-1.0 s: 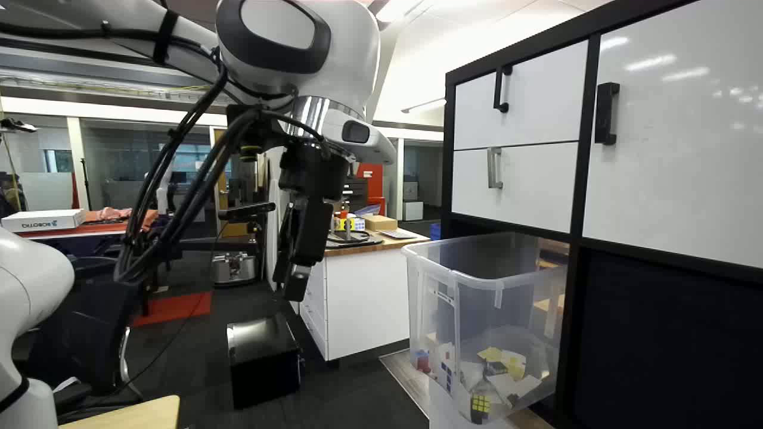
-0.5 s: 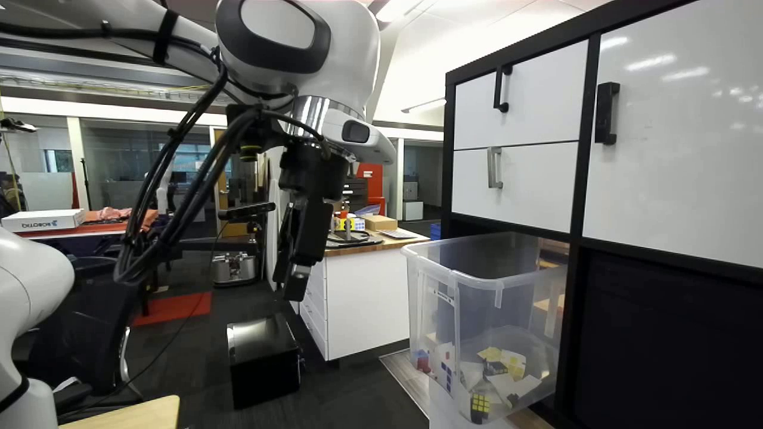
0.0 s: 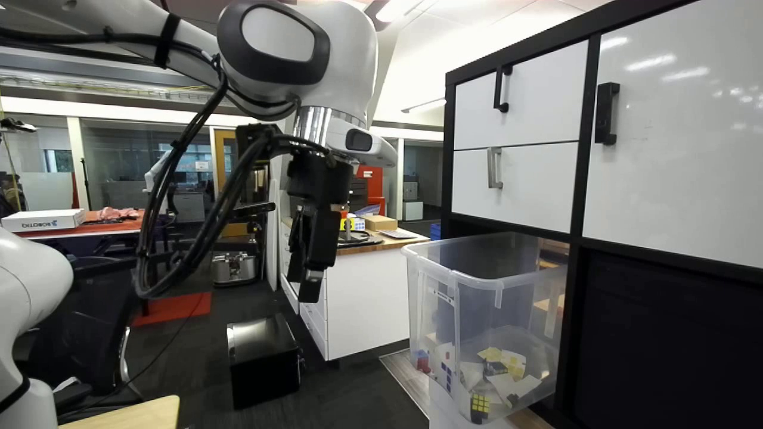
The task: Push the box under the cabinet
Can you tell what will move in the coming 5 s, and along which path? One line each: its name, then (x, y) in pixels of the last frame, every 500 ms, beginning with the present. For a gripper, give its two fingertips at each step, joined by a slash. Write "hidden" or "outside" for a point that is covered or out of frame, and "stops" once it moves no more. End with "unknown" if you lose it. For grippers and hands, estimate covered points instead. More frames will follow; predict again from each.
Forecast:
clear plastic box: (488, 324) (488, 324) (488, 324) (488, 324) (488, 324) (490, 323) (498, 318) (510, 312) (517, 307) stops
gripper: (308, 301)/(296, 283) (342, 319)/(329, 294) (375, 331)/(358, 306) (399, 330)/(378, 307) (420, 327)/(398, 305) (440, 315)/(416, 296) (452, 310)/(427, 292) (463, 300)/(438, 285) (472, 293)/(445, 279) (479, 290)/(451, 278) (481, 293)/(453, 281)

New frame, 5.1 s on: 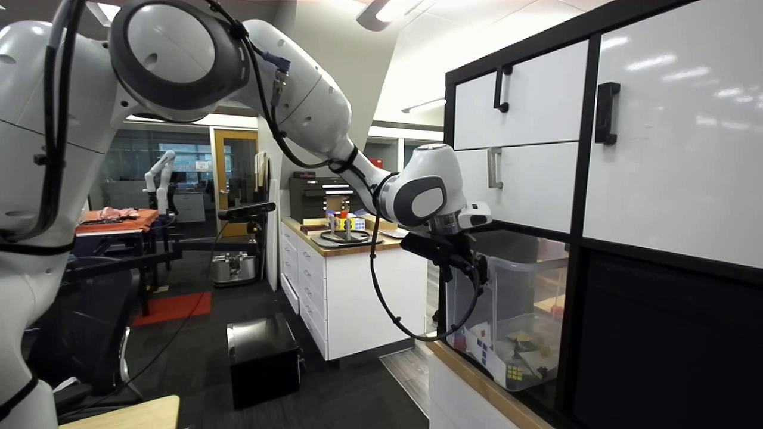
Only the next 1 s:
gripper: (480, 294)/(451, 282) (455, 306)/(427, 292) (405, 316)/(379, 299)

